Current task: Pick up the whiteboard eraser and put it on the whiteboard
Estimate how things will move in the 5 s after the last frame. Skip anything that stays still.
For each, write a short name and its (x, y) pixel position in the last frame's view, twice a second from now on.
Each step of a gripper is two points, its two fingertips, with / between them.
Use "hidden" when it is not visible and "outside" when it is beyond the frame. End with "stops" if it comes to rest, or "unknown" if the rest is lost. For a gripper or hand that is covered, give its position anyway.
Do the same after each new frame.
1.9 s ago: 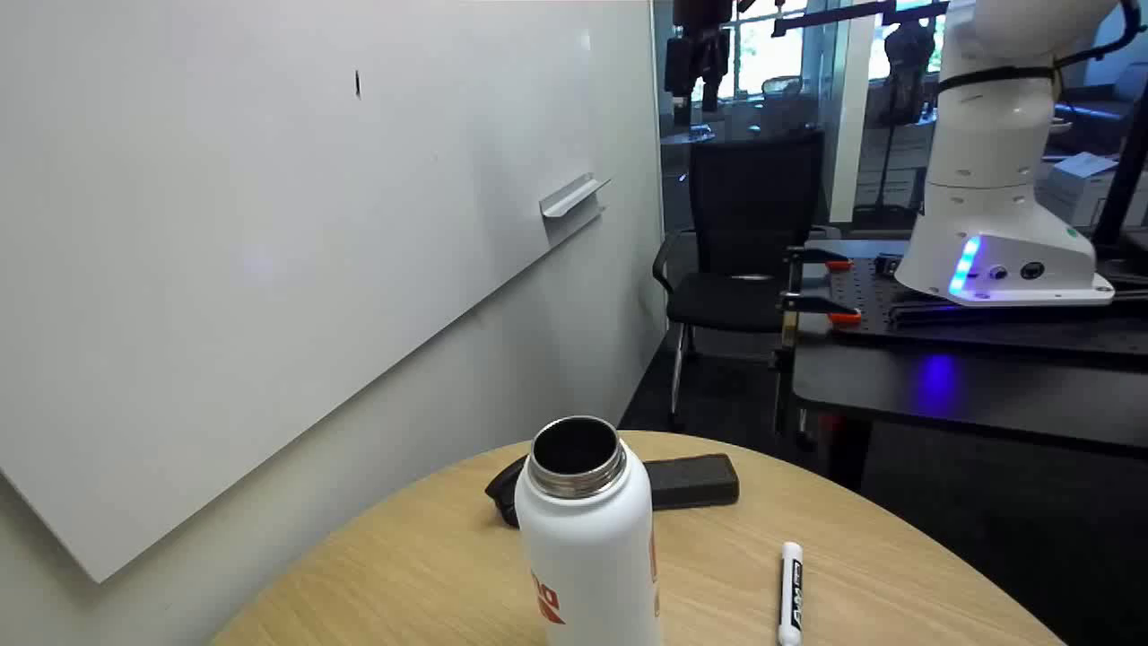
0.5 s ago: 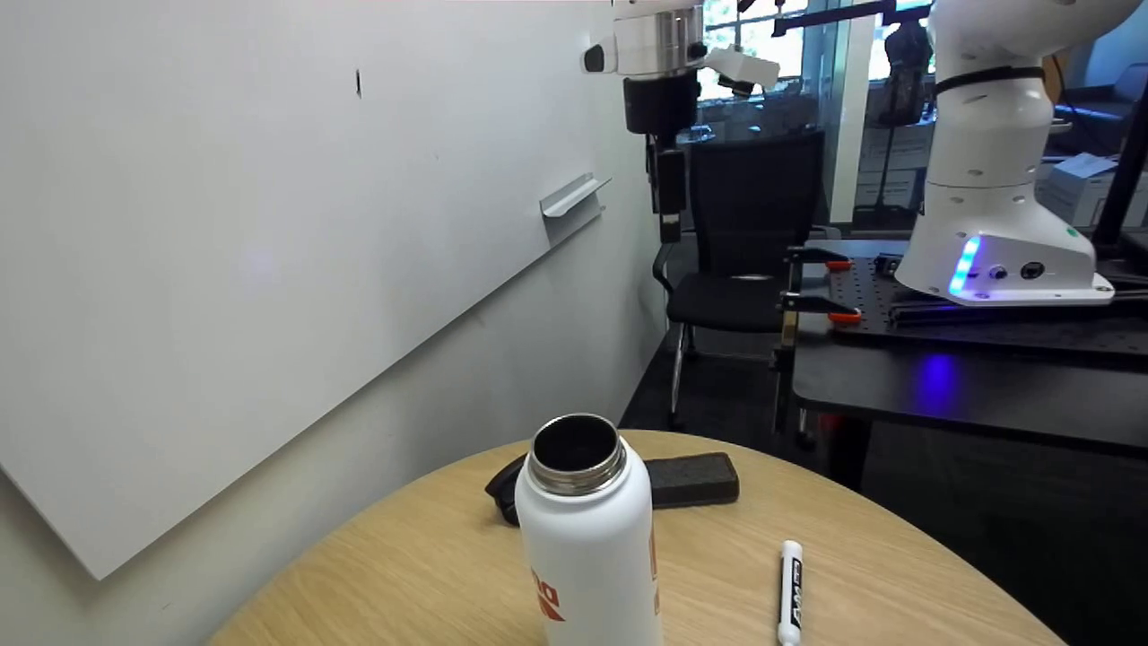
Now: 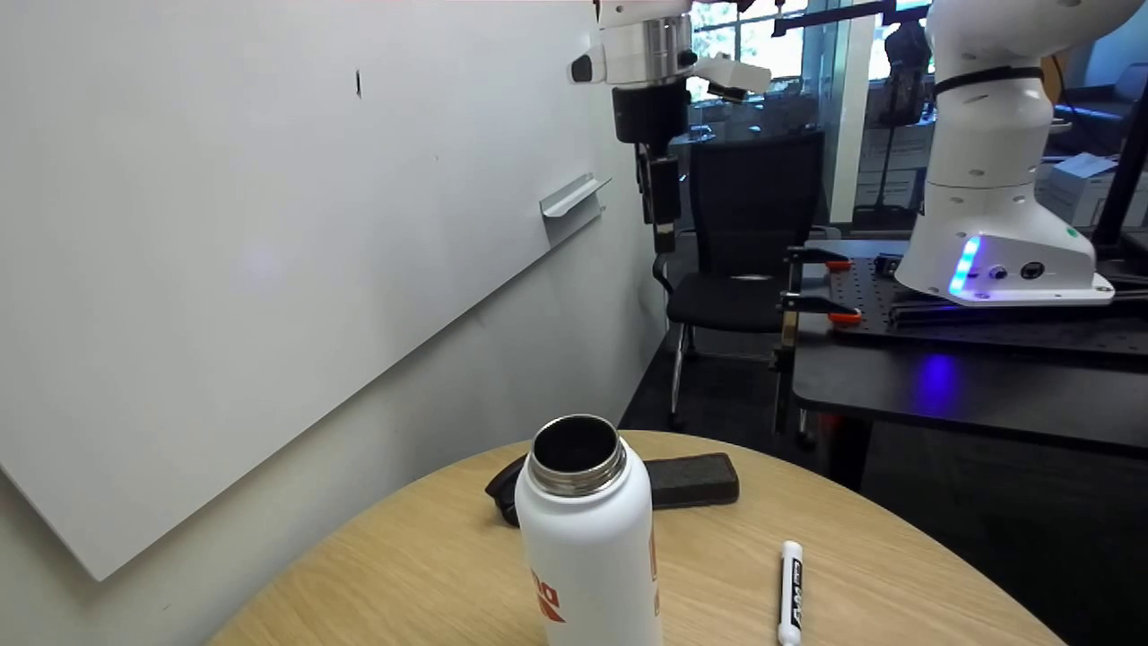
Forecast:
black whiteboard eraser: (689, 481) (689, 481) (689, 481) (689, 481) (679, 467) (642, 417) (605, 366) (586, 309) (579, 248) (580, 198) (585, 145)
gripper: (651, 224)/(663, 250) (640, 287)/(655, 317) (651, 359)/(667, 395) (670, 431)/(690, 477) (658, 449)/(675, 496) (655, 465)/(664, 494) (602, 389)/(604, 415) (562, 260)/(554, 279) (573, 235)/(564, 252) (565, 168)/(549, 178) (584, 131)/(570, 140)

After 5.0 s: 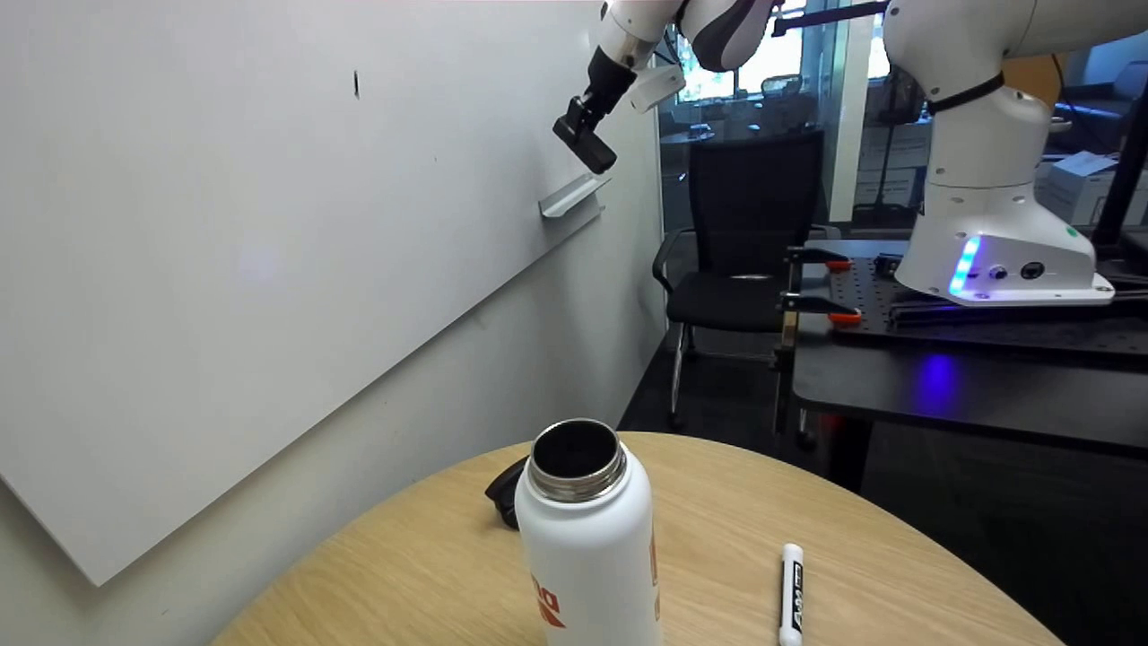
black whiteboard eraser: (585, 145) (581, 144) (576, 120) (579, 109) (578, 105) (585, 112) (593, 130) (594, 131) (584, 137) (579, 148) (575, 160)
gripper: (584, 131)/(570, 140) (582, 132)/(568, 141) (574, 102)/(563, 112) (575, 97)/(568, 106) (575, 93)/(567, 101) (582, 98)/(575, 104) (592, 122)/(587, 128) (592, 121)/(586, 127) (584, 128)/(576, 132) (572, 139)/(563, 142) (575, 151)/(567, 155)

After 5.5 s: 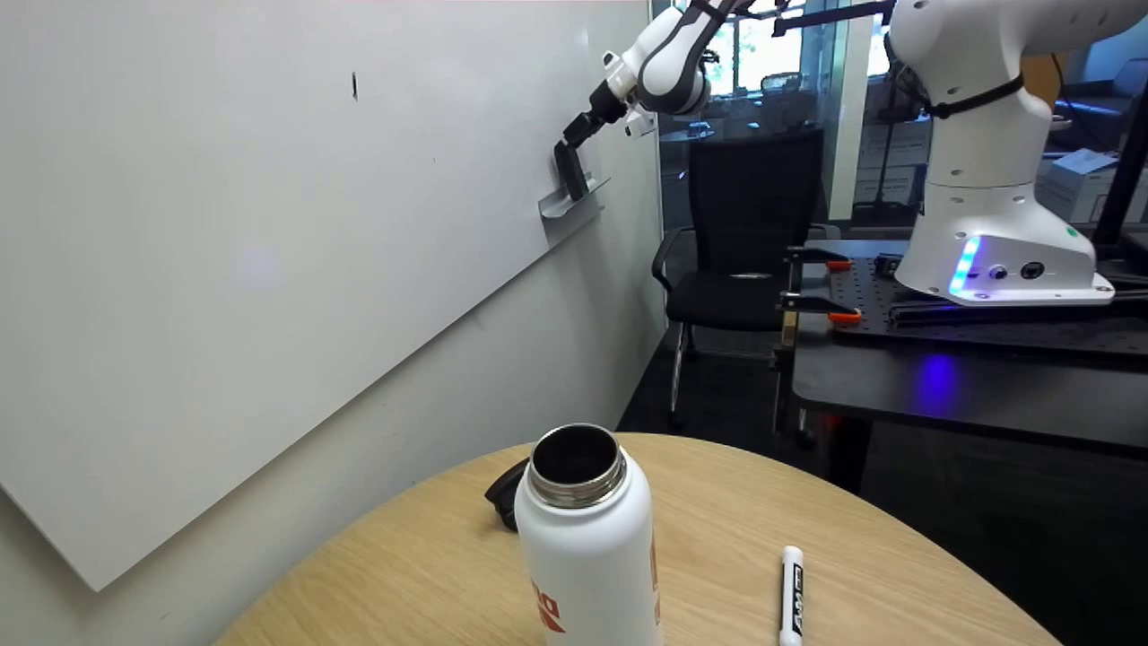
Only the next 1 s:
gripper: (573, 144)/(559, 151) (578, 127)/(564, 136) (604, 148)/(596, 156)

